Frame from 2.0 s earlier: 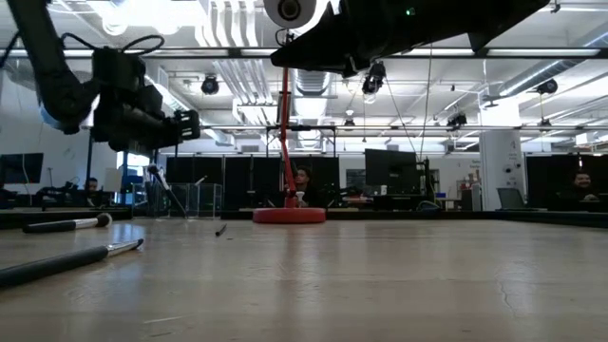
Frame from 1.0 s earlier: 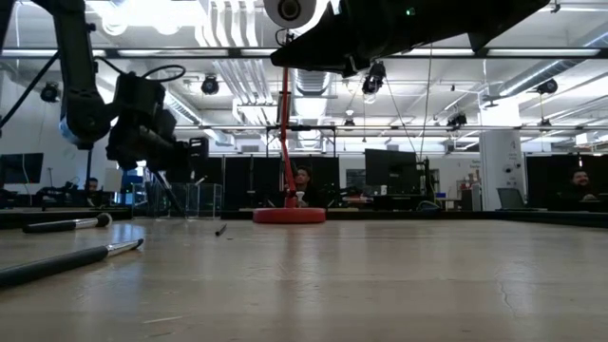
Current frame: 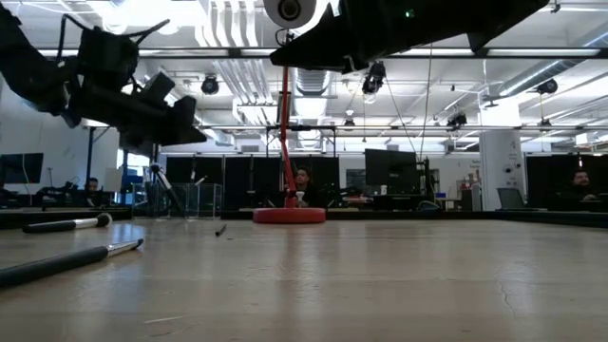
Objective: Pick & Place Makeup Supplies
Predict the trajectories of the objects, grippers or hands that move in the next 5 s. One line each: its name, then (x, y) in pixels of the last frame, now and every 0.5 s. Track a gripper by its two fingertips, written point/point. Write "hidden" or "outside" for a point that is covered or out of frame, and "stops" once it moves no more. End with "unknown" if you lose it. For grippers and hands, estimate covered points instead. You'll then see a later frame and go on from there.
robot's left gripper: (204, 138)/(204, 138) (208, 133)/(208, 133) (151, 177)/(151, 177) (105, 203)/(106, 203) (90, 210)/(95, 209) (79, 217)/(85, 216) (74, 222)/(80, 221) (68, 189)/(75, 192) (79, 204)/(87, 207) (74, 227)/(81, 230) (104, 223)/(106, 224)

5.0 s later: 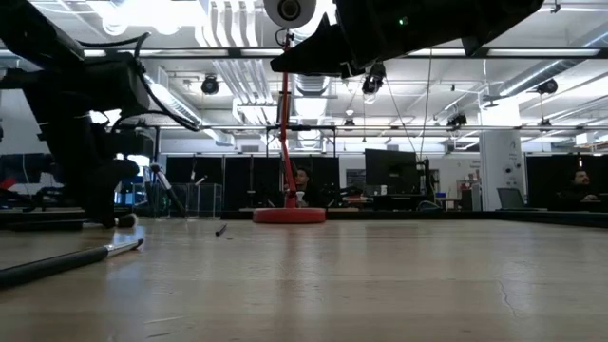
round fluffy makeup brush: (74, 224) (127, 185) (179, 146) (204, 136) (209, 145) (214, 154) (211, 176) (213, 187) stops
robot's left gripper: (104, 223)/(106, 224) (156, 193)/(158, 193) (204, 133)/(206, 132) (211, 101)/(213, 101) (207, 113)/(209, 112) (217, 144)/(218, 144) (218, 163)/(220, 163) (212, 156)/(216, 156) (218, 138)/(218, 138) (210, 136)/(210, 136) (209, 139)/(209, 139)
robot's right gripper: (273, 66)/(273, 66) (273, 67)/(273, 67) (273, 67)/(273, 67) (273, 67)/(273, 67) (273, 67)/(273, 67) (273, 67)/(273, 67) (273, 67)/(273, 67) (273, 67)/(273, 67) (281, 74)/(281, 74) (420, 94)/(420, 94) outside

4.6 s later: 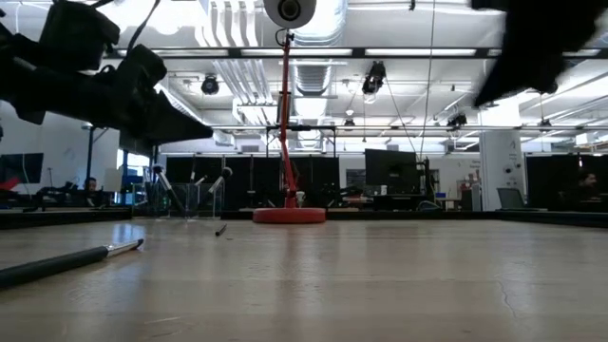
slim black makeup brush: hidden hidden hidden hidden (594, 169) (464, 123) (334, 65) (301, 39) (301, 36) (281, 59) (253, 96)
robot's left gripper: (209, 133)/(209, 133) (210, 140)/(210, 140) (212, 148)/(212, 148) (216, 147)/(216, 147) (218, 135)/(218, 135) (221, 79)/(217, 71) (256, 67)/(251, 57) (285, 41)/(280, 31) (305, 26)/(301, 15) (293, 39)/(292, 38) (233, 98)/(234, 98)
robot's right gripper: (468, 106)/(468, 106) outside outside outside outside (427, 105)/(428, 105) (309, 3)/(309, 4) outside outside outside (317, 24)/(320, 27)

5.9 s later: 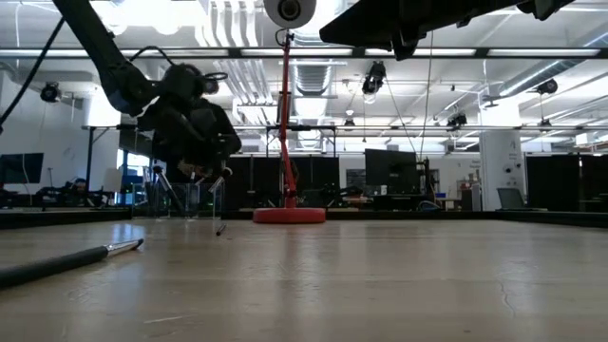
slim black makeup brush: (201, 165) (192, 187) (190, 189) (190, 189) hidden hidden hidden (190, 189) stops
thin small-tipped makeup brush: (221, 230) (221, 230) (221, 230) (221, 230) (214, 229) (192, 225) (200, 211) (207, 198) (225, 214) (228, 229) (229, 229)
robot's left gripper: (216, 165)/(216, 165) (203, 167)/(209, 168) (212, 144)/(212, 144) (198, 180)/(199, 179) (219, 217)/(226, 215) (218, 226)/(224, 227) (221, 226)/(222, 227) (229, 186)/(229, 186) (238, 148)/(238, 148) (264, 191)/(265, 189) (277, 227)/(279, 227)
robot's right gripper: (321, 36)/(322, 37) (321, 35)/(322, 36) (324, 47)/(324, 48) (325, 52)/(326, 53) (325, 52)/(326, 53) (326, 55)/(326, 55) (326, 55)/(327, 56) (327, 58)/(327, 58) (321, 94)/(322, 95) stops

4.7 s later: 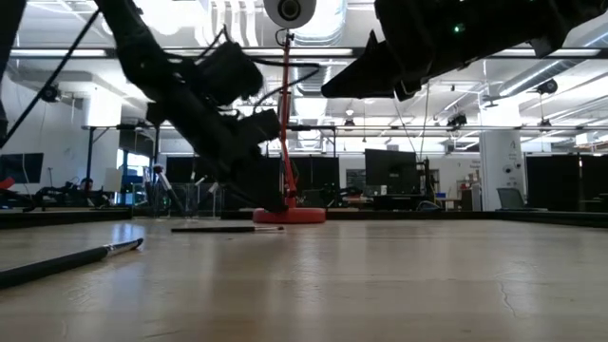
thin small-tipped makeup brush: (228, 229) (229, 229) (232, 229) (233, 229) (232, 229) (232, 229) (231, 229) (236, 192) (245, 137) (254, 92) (263, 48)
robot's left gripper: (278, 211)/(280, 210) (275, 230)/(276, 230) (272, 219)/(273, 217) (275, 220)/(274, 220) (272, 223)/(270, 224) (273, 228)/(271, 230) (275, 238)/(275, 238) (275, 192)/(275, 192) (296, 94)/(296, 94) (278, 14)/(278, 14) outside
robot's right gripper: (323, 93)/(324, 93) (324, 94)/(324, 94) (324, 95)/(325, 96) (324, 95)/(325, 96) (324, 95)/(325, 96) (324, 95)/(325, 96) (325, 96)/(325, 96) (325, 96)/(325, 97) (328, 100)/(329, 100) (303, 64)/(309, 72) (270, 54)/(280, 66)

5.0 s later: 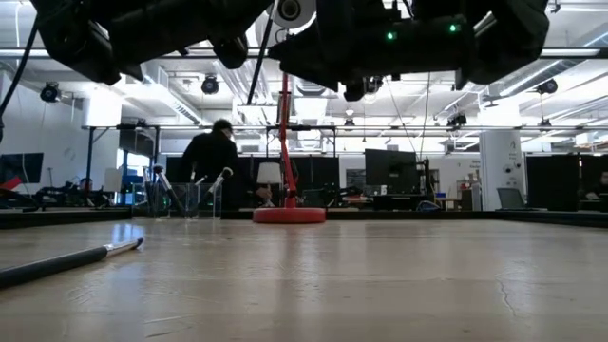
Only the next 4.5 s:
thin small-tipped makeup brush: (263, 48) (263, 41) (275, 49) (271, 54) (267, 54) (229, 103) (215, 143) (209, 175) (207, 189) (207, 189)
robot's left gripper: outside outside (271, 7)/(270, 2) (278, 36)/(275, 26) (278, 31)/(278, 30) (238, 87)/(239, 87) (217, 143)/(217, 143) (215, 165)/(216, 166) (205, 157)/(209, 158) (205, 143)/(205, 143)
robot's right gripper: (270, 54)/(280, 66) (255, 32)/(260, 40) (268, 47)/(268, 47) (261, 50)/(262, 50) (261, 53)/(263, 56) (276, 89)/(282, 93) (282, 96)/(282, 96) (282, 94)/(282, 94) (282, 95)/(282, 95) (286, 107)/(286, 107)

